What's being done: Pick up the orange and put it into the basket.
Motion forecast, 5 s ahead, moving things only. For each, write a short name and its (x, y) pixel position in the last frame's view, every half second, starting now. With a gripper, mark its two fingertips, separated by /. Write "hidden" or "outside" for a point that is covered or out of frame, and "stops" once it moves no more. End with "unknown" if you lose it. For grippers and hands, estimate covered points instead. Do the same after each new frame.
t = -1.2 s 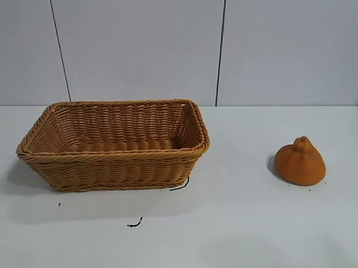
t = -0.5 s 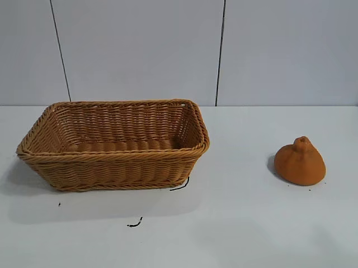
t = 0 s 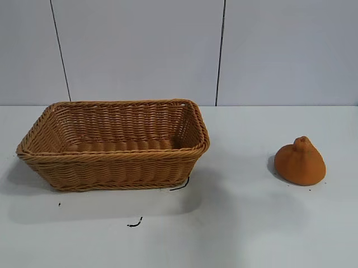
orange with knobbed top: (300, 162) (300, 162) (300, 162) (301, 160) (285, 99) (260, 47) (215, 81) (170, 115) (133, 144) stops
black robot gripper: outside (312, 78)/(356, 81) (285, 139)/(337, 141) (293, 164)/(321, 158) (281, 106)/(302, 97) (255, 53)/(276, 43) (205, 83)/(234, 74) (155, 114)/(192, 106) (112, 131)/(159, 123) (176, 84)/(220, 79) (257, 72)/(302, 72)

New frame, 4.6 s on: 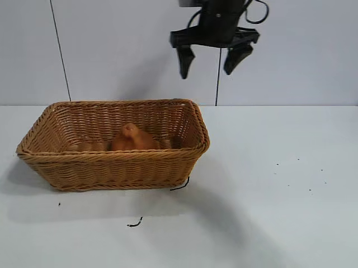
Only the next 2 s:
black robot gripper: (184, 79)/(228, 74) (265, 72)/(309, 72) (312, 89)/(334, 91) (356, 105)/(357, 108) outside

